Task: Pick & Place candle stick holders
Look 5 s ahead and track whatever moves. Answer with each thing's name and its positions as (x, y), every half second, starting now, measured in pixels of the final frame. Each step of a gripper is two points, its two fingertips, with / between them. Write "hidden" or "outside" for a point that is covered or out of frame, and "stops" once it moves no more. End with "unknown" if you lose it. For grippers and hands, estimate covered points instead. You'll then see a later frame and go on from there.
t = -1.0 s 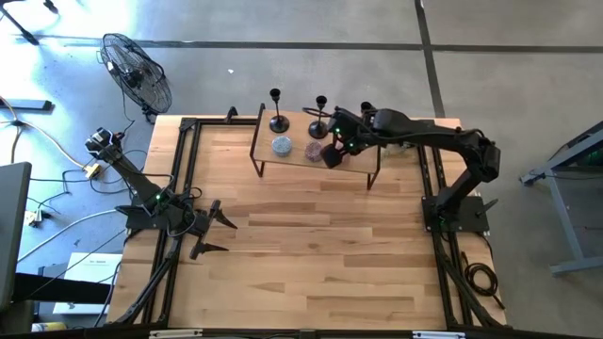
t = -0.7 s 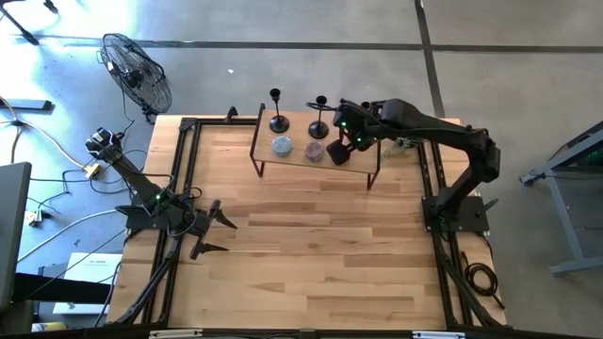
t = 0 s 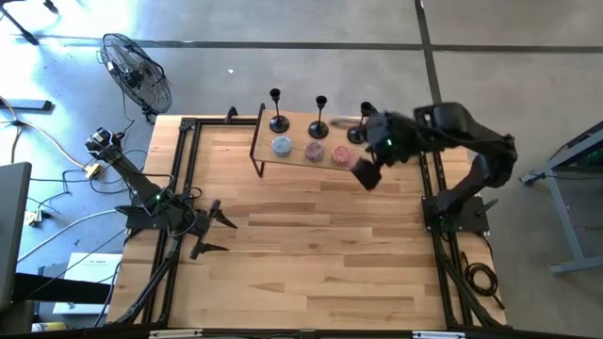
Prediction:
robot's left gripper: (237, 230)/(229, 251) (238, 227)/(230, 249) (238, 206)/(238, 225) (231, 197)/(232, 198) (217, 188)/(217, 189) (226, 205)/(226, 205) (230, 214)/(230, 214) (230, 216)/(230, 216) (229, 218)/(229, 218) (230, 216)/(230, 216) (236, 209)/(236, 209)
robot's right gripper: (351, 169)/(365, 151) (356, 199)/(361, 180) (347, 220)/(347, 219) (369, 219)/(369, 218) (386, 216)/(386, 215) (382, 226)/(382, 226) (379, 228)/(379, 228) (382, 225)/(382, 224) (386, 221)/(386, 221) stops

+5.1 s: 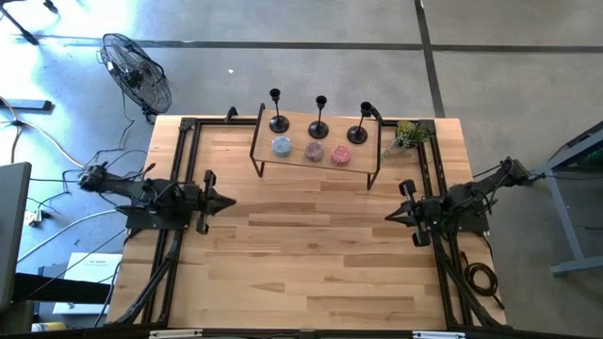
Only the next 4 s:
robot's left gripper: (237, 205)/(237, 205) (238, 196)/(238, 196) stops

